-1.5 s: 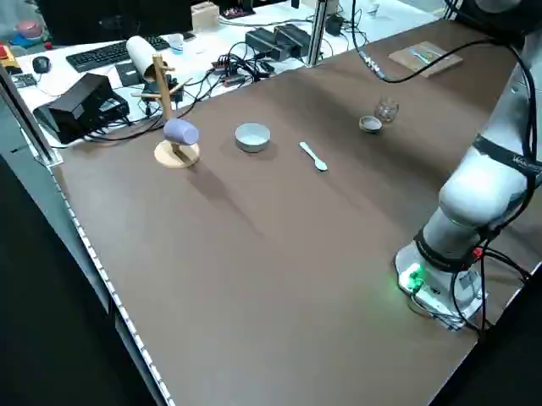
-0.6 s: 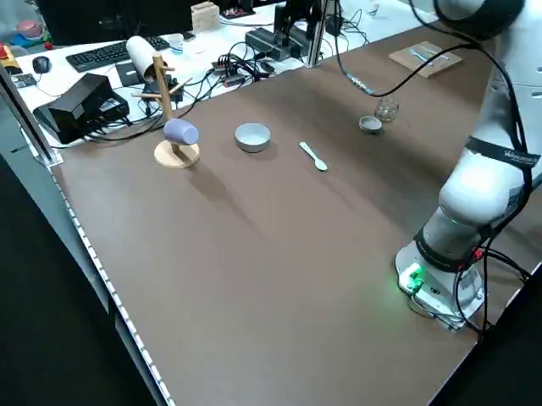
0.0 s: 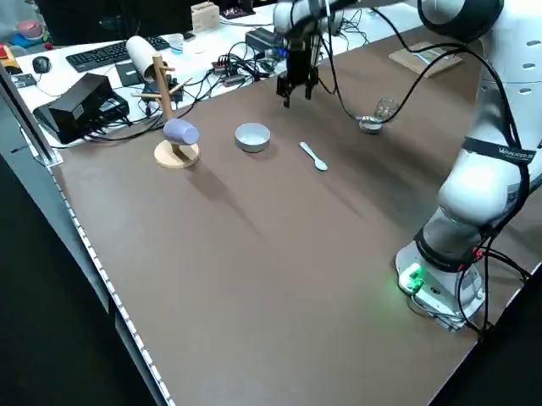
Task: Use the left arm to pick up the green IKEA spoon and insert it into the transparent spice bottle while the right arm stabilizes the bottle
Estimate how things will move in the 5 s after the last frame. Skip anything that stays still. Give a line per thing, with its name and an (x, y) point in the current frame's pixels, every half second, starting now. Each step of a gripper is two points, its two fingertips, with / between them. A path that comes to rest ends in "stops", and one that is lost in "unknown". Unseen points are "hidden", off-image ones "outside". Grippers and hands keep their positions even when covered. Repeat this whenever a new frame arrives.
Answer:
light green plastic spoon: (313, 156) (313, 156) (313, 156) (313, 156) (313, 155) (313, 155) (318, 130) (322, 120) (327, 112) (335, 95) (343, 79)
left gripper: (286, 107)/(308, 99) (290, 126)/(309, 119) (293, 145)/(311, 139) (296, 148)/(310, 142) (299, 148)/(308, 144) (302, 148)/(307, 145) (307, 123)/(312, 120) (311, 113)/(317, 110) (316, 105)/(322, 102) (325, 88)/(331, 86) (334, 72)/(340, 69)
right gripper: outside outside outside outside outside (417, 49)/(437, 58) (411, 68)/(430, 76) (406, 81)/(424, 90) (400, 94)/(418, 103) (394, 97)/(412, 107) (388, 100)/(406, 111)

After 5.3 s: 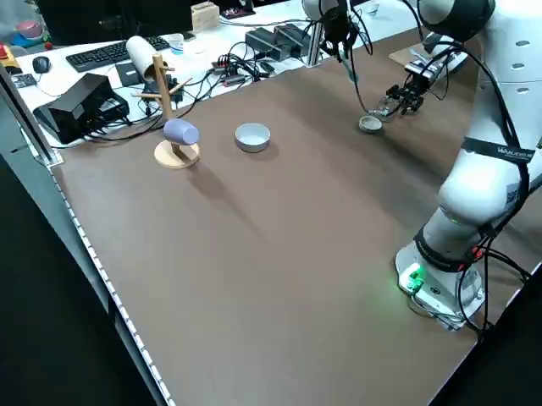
light green plastic spoon: (348, 69) (359, 63) (369, 57) hidden hidden hidden hidden hidden (386, 101) (384, 104) (383, 106)
left gripper: (340, 61)/(346, 58) (352, 54)/(358, 52) (364, 47)/(370, 45) (372, 50)/(378, 48) (378, 60)/(384, 58) (383, 70)/(389, 68) (383, 78)/(389, 75) (383, 85)/(389, 82) (382, 91)/(389, 87) (379, 97)/(389, 88) (376, 95)/(388, 84)

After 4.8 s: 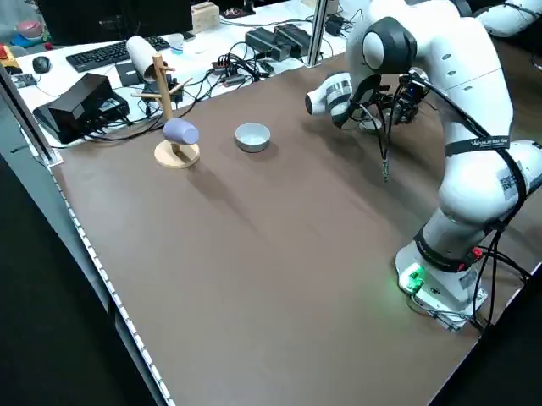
left gripper: (378, 101)/(389, 88) (374, 85)/(386, 77) (371, 70)/(383, 66) (363, 53)/(378, 48) (355, 35)/(374, 31) (345, 21)/(367, 17) (328, 22)/(351, 17) (311, 23)/(335, 16) (299, 22)/(324, 14) (301, 14)/(326, 7) (299, 11)/(325, 5)
right gripper: (381, 107)/(395, 116) (380, 105)/(395, 117) (379, 104)/(395, 118) (389, 87)/(407, 99) (400, 71)/(418, 81) (408, 58)/(427, 67) outside outside outside outside outside

